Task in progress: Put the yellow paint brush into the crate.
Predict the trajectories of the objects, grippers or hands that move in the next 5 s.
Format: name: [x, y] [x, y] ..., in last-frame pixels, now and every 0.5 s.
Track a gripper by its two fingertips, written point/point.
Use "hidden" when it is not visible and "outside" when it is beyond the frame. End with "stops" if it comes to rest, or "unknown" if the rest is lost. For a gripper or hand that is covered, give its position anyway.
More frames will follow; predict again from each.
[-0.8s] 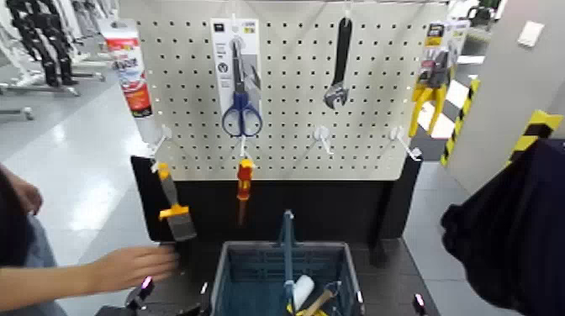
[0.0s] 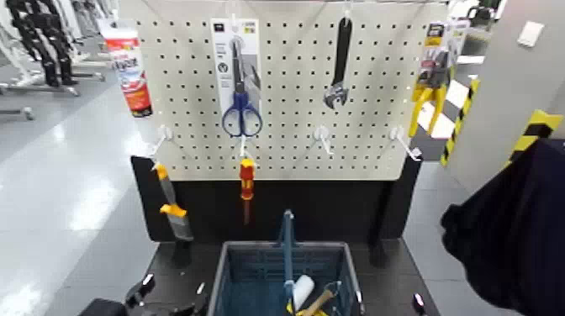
robot's left gripper: [153, 282]/[205, 289] [123, 257]/[171, 267] [112, 229]/[153, 243] [118, 214]/[152, 231] [131, 202]/[160, 220] [141, 189]/[166, 208] [153, 188]/[176, 205] [166, 189]/[182, 200] [176, 190]/[178, 191] [178, 190]/[179, 191] [177, 185]/[178, 186]

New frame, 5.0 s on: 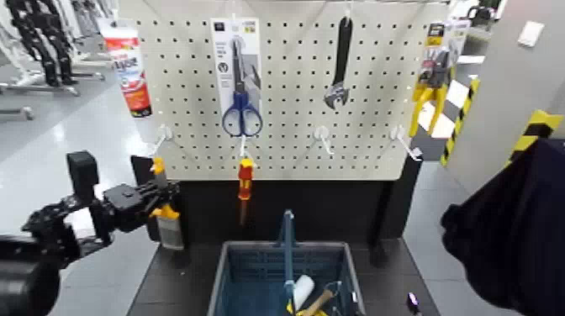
yellow and grey paint brush: [166, 206] [169, 201] [178, 194] [195, 196] [221, 211] [242, 240] [255, 265] [261, 276] [267, 301] [254, 308] [247, 312]
robot's left gripper: [177, 185]/[178, 186] [180, 181]/[181, 182] [185, 170]/[186, 171] [205, 174]/[206, 174] [227, 186]/[228, 187] [249, 215]/[250, 215] [264, 244]/[265, 245] [269, 253]/[271, 254] [258, 244]/[275, 254] [241, 223]/[269, 243] [209, 219]/[246, 238]

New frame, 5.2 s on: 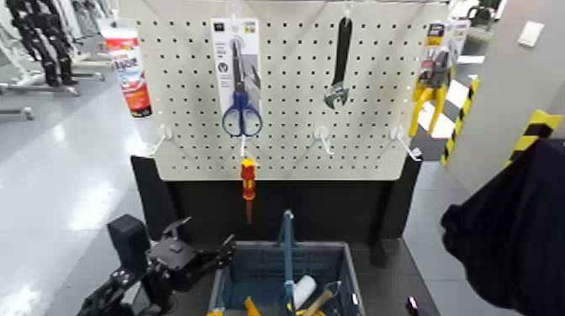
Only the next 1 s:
robot's left gripper: [191, 224]/[233, 241] [159, 244]/[209, 257] [149, 263]/[204, 274]

